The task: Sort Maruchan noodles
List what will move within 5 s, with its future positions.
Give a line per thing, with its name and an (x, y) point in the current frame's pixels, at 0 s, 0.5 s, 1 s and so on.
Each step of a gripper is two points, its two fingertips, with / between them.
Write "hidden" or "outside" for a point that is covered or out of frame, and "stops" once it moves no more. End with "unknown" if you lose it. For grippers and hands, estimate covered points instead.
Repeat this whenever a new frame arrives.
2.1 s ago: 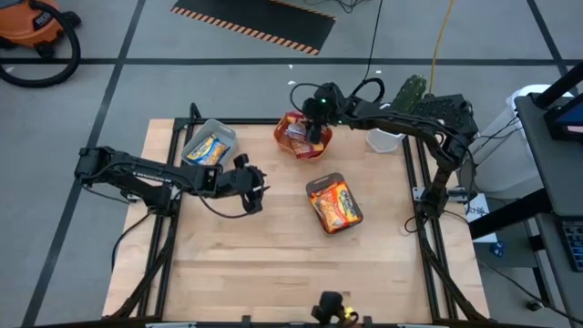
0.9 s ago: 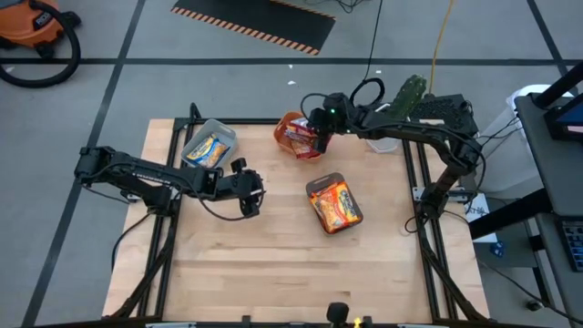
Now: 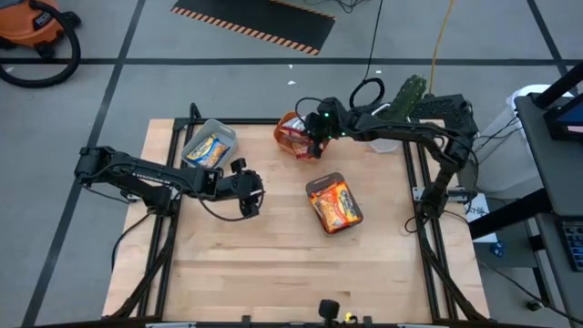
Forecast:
robot's left gripper: (262, 181)/(265, 192) (263, 180)/(266, 191) (262, 180)/(265, 191) (244, 180)/(246, 192) (231, 193)/(231, 205) (229, 195)/(228, 207) (226, 191)/(226, 203) (230, 199)/(230, 204) (225, 205)/(225, 206) stops
robot's right gripper: (303, 132)/(303, 132) (297, 129)/(297, 129) (309, 131)/(309, 130) (332, 169)/(332, 169) (348, 185)/(348, 185) (351, 176)/(351, 176) (353, 177)/(353, 177) (352, 178)/(352, 178) (354, 178)/(354, 178) (356, 177)/(356, 177) (363, 175)/(363, 175)

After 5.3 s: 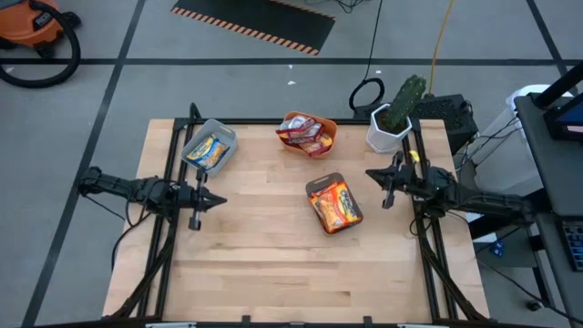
robot's right gripper: (365, 174)/(365, 174) (365, 182)/(365, 182) (364, 192)/(364, 192) stops

